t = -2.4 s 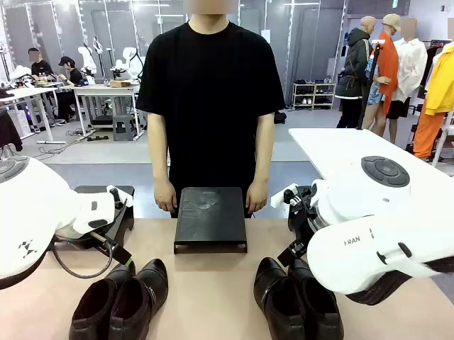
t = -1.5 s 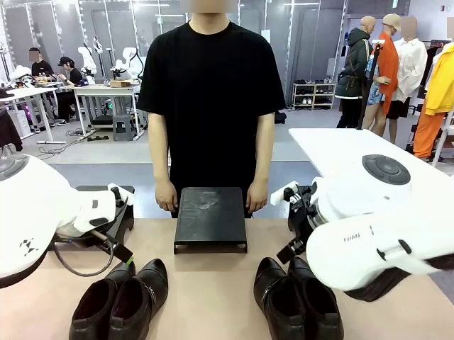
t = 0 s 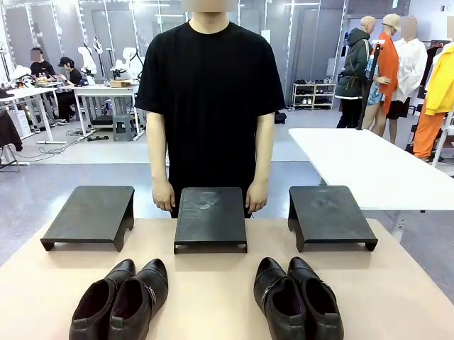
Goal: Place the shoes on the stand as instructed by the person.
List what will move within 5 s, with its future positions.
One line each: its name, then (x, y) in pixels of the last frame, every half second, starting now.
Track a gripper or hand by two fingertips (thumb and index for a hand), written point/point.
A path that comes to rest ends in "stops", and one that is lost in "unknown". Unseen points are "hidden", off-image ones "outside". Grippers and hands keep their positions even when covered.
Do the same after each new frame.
hand on the left: (175, 206)/(171, 211) (175, 206)/(172, 211) (176, 206)/(172, 211) (131, 118)/(122, 108) (193, 152)/(190, 166) (195, 169)/(197, 191) (197, 167)/(198, 189) (198, 165)/(198, 187) (201, 164)/(200, 185) (205, 162)/(202, 182) (202, 161)/(201, 181)
hand on the right: (247, 207)/(250, 213) (247, 207)/(250, 213) (247, 207)/(250, 213) (248, 208)/(250, 214) (266, 204)/(268, 210) (256, 204)/(258, 210) (257, 205)/(259, 211) (258, 206)/(260, 212) (262, 207)/(264, 213) (269, 207)/(271, 213) (260, 206)/(261, 212)
robot's left gripper: outside outside outside outside outside outside outside outside outside (79, 254)/(47, 254) (110, 282)/(72, 284)

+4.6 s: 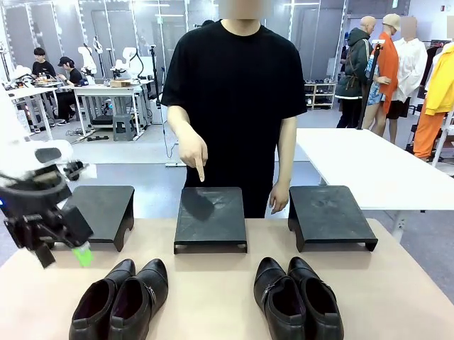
pair of black dress shoes: (119, 302) (119, 302) (119, 302) (119, 302) (119, 302) (119, 302) (116, 298) (106, 278) (109, 254) (109, 257) (144, 228)
hand on the left: (206, 162)/(202, 181) (201, 161)/(201, 181) (196, 161)/(196, 181) (192, 162)/(194, 181) (189, 161)/(189, 180) (191, 163)/(192, 181) (193, 162)/(194, 180) (192, 159)/(193, 178) (191, 157)/(192, 176) (191, 157)/(192, 176) (198, 156)/(197, 173)
hand on the right: (271, 207)/(272, 213) (257, 205)/(258, 211) (250, 205)/(253, 211) (246, 204)/(248, 210) (245, 205)/(247, 211) (246, 203)/(248, 210) (248, 203)/(250, 210) (248, 204)/(250, 210) (248, 204)/(250, 210) (250, 204)/(253, 210) (259, 203)/(261, 210)
robot's left gripper: (87, 264)/(53, 264) (117, 279)/(79, 282) (133, 280)/(96, 283) (128, 297)/(90, 298) (117, 314)/(108, 314) (113, 315)/(112, 315) (113, 314)/(110, 314) (100, 279)/(97, 279) (105, 255)/(102, 255) (104, 259)/(101, 259) (131, 227)/(128, 227)

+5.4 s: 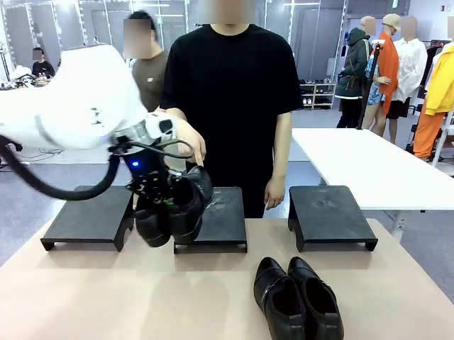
pair of black dress shoes: (172, 205) (198, 195) (206, 195) (207, 205) (207, 208) stops
hand on the left: (204, 154)/(202, 171) (210, 151)/(208, 169) (211, 153)/(208, 170) (203, 166)/(200, 181) (189, 188)/(184, 196) (188, 194)/(183, 200) (190, 196)/(185, 202) (192, 197)/(186, 203) (192, 197)/(186, 203) (194, 196)/(189, 203) (196, 196)/(191, 203)
robot's left gripper: (170, 208)/(168, 209) (197, 198)/(194, 198) (204, 199)/(202, 199) (205, 209)/(203, 209) (211, 211)/(199, 211) (214, 207)/(197, 207) (220, 197)/(191, 199) (220, 199)/(191, 200) (220, 199)/(191, 200) (219, 196)/(191, 197) (185, 181)/(158, 187)

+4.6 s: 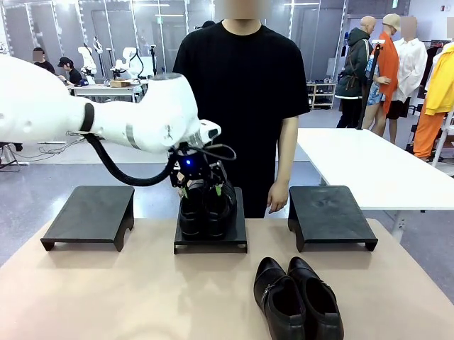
hand on the left: (194, 196)/(189, 203) (196, 196)/(191, 203) (196, 196)/(191, 203) (190, 201)/(186, 207) (182, 209)/(177, 215) (178, 214)/(174, 220) (171, 215)/(167, 222) (160, 215)/(155, 222) (160, 215)/(155, 222) (162, 215)/(158, 221) (175, 213)/(171, 219)
hand on the right: (268, 206)/(270, 213) (269, 205)/(270, 212) (268, 207)/(270, 214) (264, 206)/(267, 214) (260, 201)/(265, 209) (280, 163)/(287, 165) (298, 100)/(312, 90) (278, 167)/(293, 178) (280, 164)/(295, 176) (282, 162)/(297, 174) (282, 158)/(300, 173)
robot's left gripper: (218, 192)/(189, 194) (169, 181)/(144, 188) (69, 186)/(62, 203) outside outside stops
robot's right gripper: outside outside outside outside outside outside outside outside outside outside/(453, 167) (359, 190)/(328, 180)

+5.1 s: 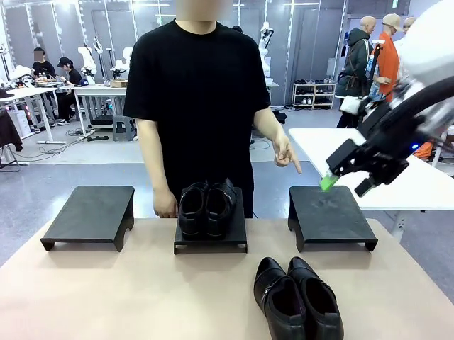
pair of black dress shoes: (299, 301) (299, 301) (299, 301) (299, 301) (299, 301) (299, 301) (299, 298) (299, 290) (319, 233) (341, 194) (343, 179)
hand on the right: (282, 157)/(300, 173) (285, 159)/(303, 175) (284, 158)/(302, 175) (284, 157)/(302, 175) (284, 157)/(302, 174) (284, 156)/(301, 173) (284, 155)/(301, 172) (284, 154)/(302, 170) (284, 148)/(302, 164) (284, 142)/(301, 159) (282, 138)/(299, 156)
robot's right gripper: (354, 198)/(322, 191) (346, 249)/(309, 248) (337, 279)/(298, 277) (329, 295)/(289, 296) (323, 302)/(286, 304) (313, 311)/(289, 312) (302, 311)/(298, 311) (303, 293)/(300, 293) (325, 235)/(321, 235) (348, 195)/(345, 195) (354, 179)/(351, 179)

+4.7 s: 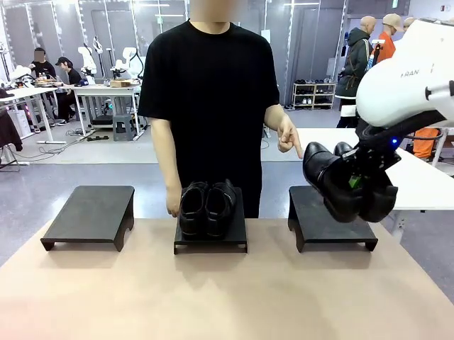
pair of black dress shoes: (350, 183) (339, 177) (334, 180) (331, 184) (329, 189) (327, 196) (328, 202) stops
hand on the right: (284, 140)/(301, 157) (281, 137)/(297, 154) (274, 134)/(291, 150) (272, 131)/(289, 147) (277, 130)/(294, 146) (277, 133)/(294, 150) (277, 138)/(295, 156) (276, 150)/(288, 163) (275, 164)/(279, 170) (269, 196)/(273, 198) (263, 206)/(267, 210)
robot's right gripper: (356, 185)/(353, 186) (346, 179)/(343, 179) (338, 182)/(335, 182) (337, 185)/(335, 185) (336, 193)/(333, 193) (334, 199)/(332, 199) (334, 206)/(332, 206) (342, 205)/(325, 205) (345, 202)/(323, 202) (349, 200)/(321, 200) (348, 200)/(320, 201)

